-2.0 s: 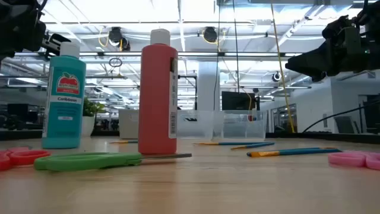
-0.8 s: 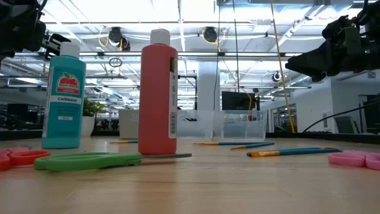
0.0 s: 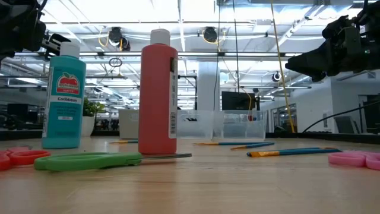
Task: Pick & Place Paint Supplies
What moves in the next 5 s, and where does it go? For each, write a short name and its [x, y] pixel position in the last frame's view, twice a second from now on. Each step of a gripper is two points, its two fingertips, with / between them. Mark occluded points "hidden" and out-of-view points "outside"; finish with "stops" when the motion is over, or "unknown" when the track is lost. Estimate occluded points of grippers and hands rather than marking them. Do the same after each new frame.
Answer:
robot's left gripper: [30, 13]/[24, 9] [30, 13]/[24, 9] [30, 13]/[24, 9] [30, 13]/[24, 9] [30, 13]/[24, 9] outside outside [84, 8]/[82, 7] [92, 21]/[91, 19] [95, 50]/[95, 48] [90, 28]/[85, 17]

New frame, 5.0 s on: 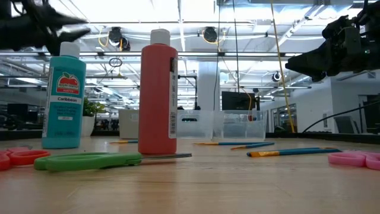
teal paint bottle: [65, 97] [65, 97] [65, 97] [65, 97] [65, 97] [65, 97] [65, 97] [65, 97] [65, 97] [83, 88] [114, 67]
robot's left gripper: [90, 28]/[85, 17] [101, 18]/outside [98, 26]/[91, 4] [81, 56]/[78, 41] [76, 57]/[67, 42] [78, 59]/[65, 48] [83, 63]/[67, 56] [84, 63]/[68, 56] [78, 61]/[68, 57] [93, 58]/[90, 53] [119, 38]/[120, 32]

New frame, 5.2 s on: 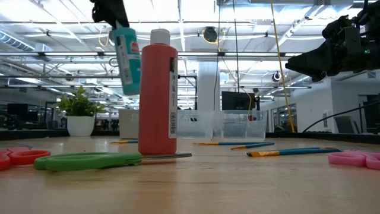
teal paint bottle: [127, 57] [135, 64] [137, 86] [138, 106] [139, 111] stops
robot's left gripper: [127, 33]/[129, 29] [130, 45]/[134, 42] [131, 66]/[135, 64] [135, 86]/[140, 86] [137, 94]/[141, 94] [139, 94]/[144, 94] [139, 94]/[146, 94] [137, 83]/[146, 82] [144, 56]/[153, 52] [158, 34]/[163, 25] [163, 12]/outside

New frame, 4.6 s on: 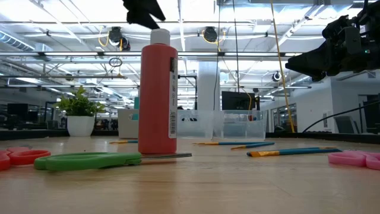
robot's left gripper: [160, 29]/[164, 19] [163, 8]/outside outside [151, 14]/outside [135, 38]/[116, 22] [135, 16]/outside outside [168, 14]/outside [172, 38]/[159, 16] [169, 47]/[154, 29] [169, 50]/[158, 35]

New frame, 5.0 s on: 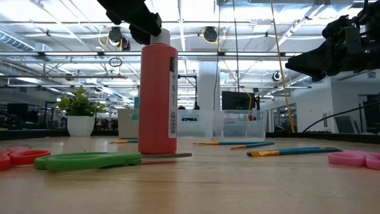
robot's left gripper: [169, 50]/[158, 35] [169, 49]/[159, 34] [166, 50]/[157, 39] [167, 49]/[158, 38] [167, 49]/[158, 38] [175, 53]/[166, 44] [172, 54]/[164, 43] [171, 53]/[165, 44] stops

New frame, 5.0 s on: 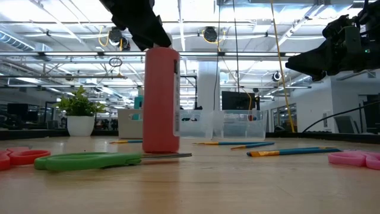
red paint bottle: [161, 95] [153, 57] [145, 46] [138, 34] [130, 23] [132, 28] [135, 41] [136, 48] [136, 54] [136, 58] [135, 62]
robot's left gripper: [171, 51]/[168, 44] [159, 23]/[157, 14] [147, 13]/[145, 2] outside outside [139, 2]/outside [143, 14]/[143, 8] [140, 24]/[141, 19] [142, 28]/[144, 25] [141, 34]/[144, 31] [139, 39]/[143, 36]

